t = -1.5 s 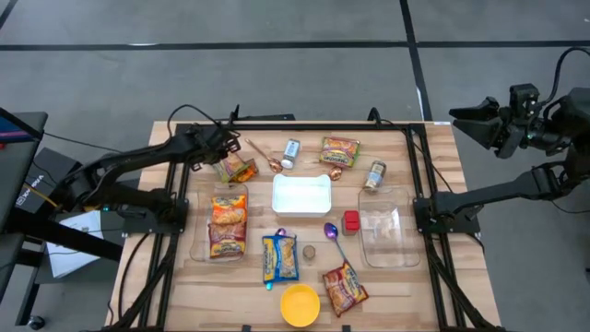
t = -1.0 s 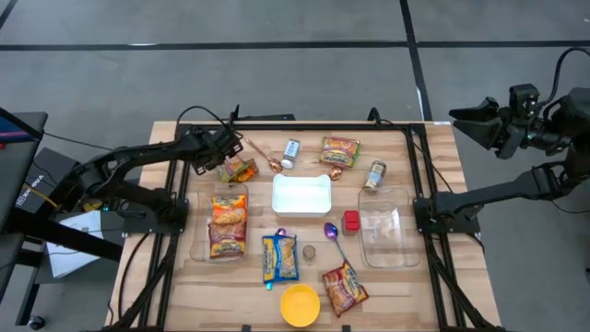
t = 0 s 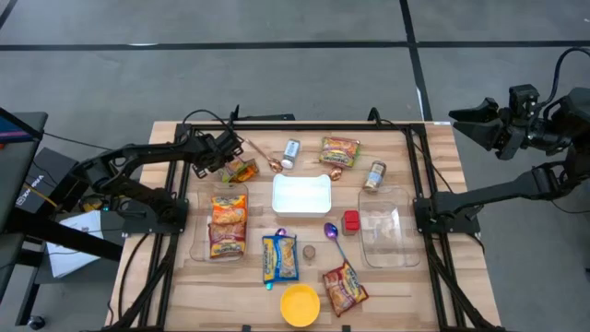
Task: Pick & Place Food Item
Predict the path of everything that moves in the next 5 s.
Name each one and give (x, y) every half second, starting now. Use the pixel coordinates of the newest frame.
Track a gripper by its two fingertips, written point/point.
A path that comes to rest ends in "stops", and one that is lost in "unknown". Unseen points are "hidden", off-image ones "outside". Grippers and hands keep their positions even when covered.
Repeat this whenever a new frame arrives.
green ramen noodle packet: (230, 167) (232, 167) (235, 167) (241, 166) (248, 164) (247, 170) (236, 187) (226, 204) (220, 220) (220, 232) (222, 238)
robot's left gripper: (222, 164)/(228, 161) (225, 162)/(226, 161) (227, 158)/(227, 158) (231, 143)/(231, 143) (245, 143)/(245, 143) (251, 179)/(251, 179) (229, 212)/(229, 212) (218, 210)/(218, 210) (218, 220)/(218, 220) (220, 227)/(220, 227) (223, 236)/(223, 236)

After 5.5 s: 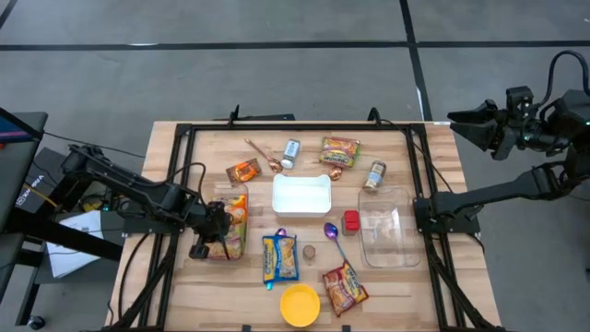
robot's left gripper: (221, 243)/(221, 243) (222, 239)/(222, 242) (227, 233)/(224, 244) (251, 176)/(251, 188) (201, 108)/(208, 118) (213, 110)/(223, 122) (218, 112)/(228, 125) (228, 118)/(239, 132) stops
robot's right gripper: (448, 125)/(445, 115) (448, 124)/(446, 114) (447, 124)/(446, 114) (447, 124)/(445, 114) (429, 129)/(433, 120) (418, 138)/(422, 120) (389, 147)/(387, 127) (376, 152)/(377, 134) (376, 150)/(392, 151) (376, 159)/(390, 165) (370, 164)/(383, 172)

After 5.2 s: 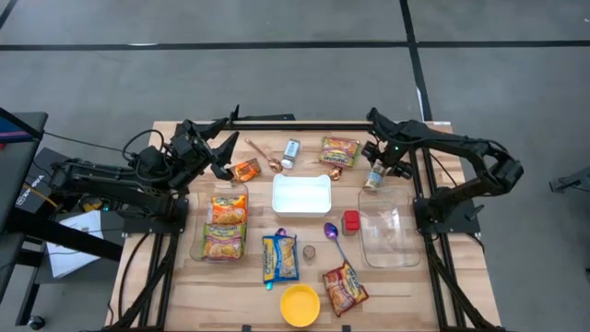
spice jar with tan lid: (375, 176) (371, 175) (369, 174) (368, 173) (367, 172) (369, 175) (374, 182) (373, 182) (372, 181) (363, 167) (348, 136)
robot's right gripper: (372, 166)/(385, 174) (369, 169)/(382, 176) (368, 168)/(380, 175) (368, 166)/(381, 174) (367, 164)/(379, 172) (373, 169)/(387, 180) (370, 167)/(386, 179) (369, 167)/(385, 179) (371, 167)/(384, 176) (363, 157)/(373, 167) (357, 114)/(365, 126)

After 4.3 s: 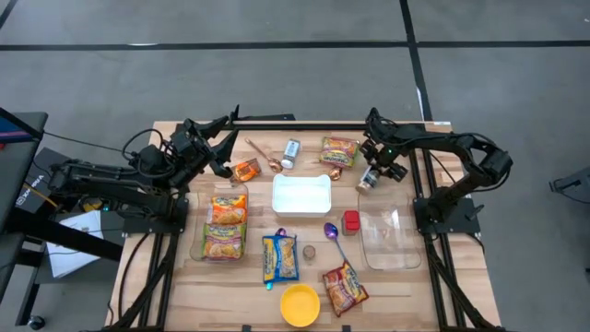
spice jar with tan lid: (370, 179) (354, 149) (338, 118) (329, 103) (325, 106) (321, 109) (317, 110) (315, 110) (310, 118) (299, 138) (296, 167)
robot's left gripper: (229, 117)/(238, 129) (233, 120)/(243, 131) (260, 126)/(274, 141) (294, 115)/(313, 132) (303, 112)/(321, 129) (305, 112)/(322, 128) (305, 111)/(321, 126) (306, 112)/(318, 123) (305, 113)/(317, 124) (281, 136)/(291, 148) (280, 175)/(287, 187)
robot's right gripper: (369, 163)/(380, 173) (358, 136)/(367, 147) (344, 90)/(351, 102) (334, 79)/(340, 90) (329, 81)/(334, 91) (325, 84)/(330, 94) (322, 86)/(326, 95) (321, 88)/(325, 97) (321, 86)/(327, 96) (349, 68)/(357, 75) (363, 101)/(371, 98)

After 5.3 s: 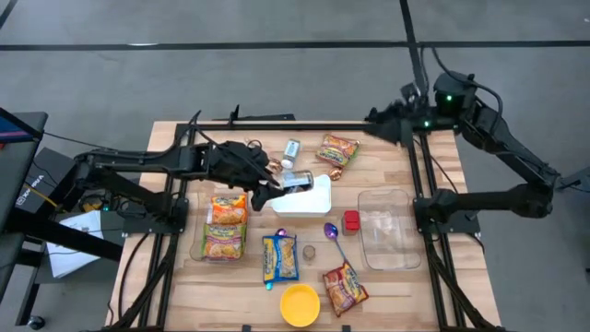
spice jar with tan lid: (294, 182) (298, 185) (301, 187) (302, 186) (304, 186) (304, 186) (306, 183) (310, 176) (315, 169) (313, 176) (305, 192)
robot's left gripper: (280, 179)/(285, 192) (285, 184)/(290, 197) (288, 184)/(292, 198) (289, 188)/(293, 201) (292, 187)/(296, 201) (294, 186)/(298, 199) (295, 184)/(299, 200) (291, 179)/(293, 198) (292, 153)/(296, 182) (293, 152)/(296, 182) (294, 175)/(291, 205)
robot's right gripper: (363, 132)/(363, 121) (353, 180)/(340, 158) (318, 193)/(310, 169) (305, 198)/(298, 175) (305, 201)/(300, 178) (308, 199)/(303, 177) (308, 197)/(305, 179) (314, 186)/(311, 169) (320, 168)/(316, 155) (318, 186)/(311, 175) (311, 204)/(303, 194)

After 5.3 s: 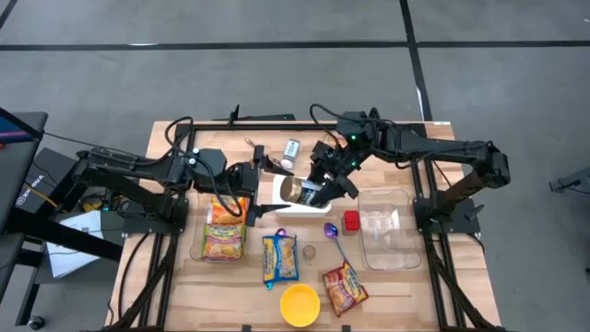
spice jar with tan lid: (302, 192) (299, 171) (297, 151) (295, 146) (293, 142) (286, 142) (276, 144) (272, 149) (297, 165) stops
robot's left gripper: (294, 177)/(291, 207) (291, 156)/(293, 186) (290, 145)/(295, 170) (290, 135)/(295, 160) (292, 128)/(298, 152) (294, 127)/(297, 148) (291, 126)/(294, 147) (276, 143)/(281, 163) (300, 152)/(305, 171) stops
robot's right gripper: (310, 203)/(302, 193) (305, 182)/(293, 168) (302, 163)/(291, 146) (300, 164)/(290, 147) (296, 160)/(289, 143) (295, 158)/(288, 141) (295, 156)/(288, 134) (312, 147)/(305, 122) (309, 163)/(303, 136) (297, 177)/(290, 149) (294, 172)/(288, 145)

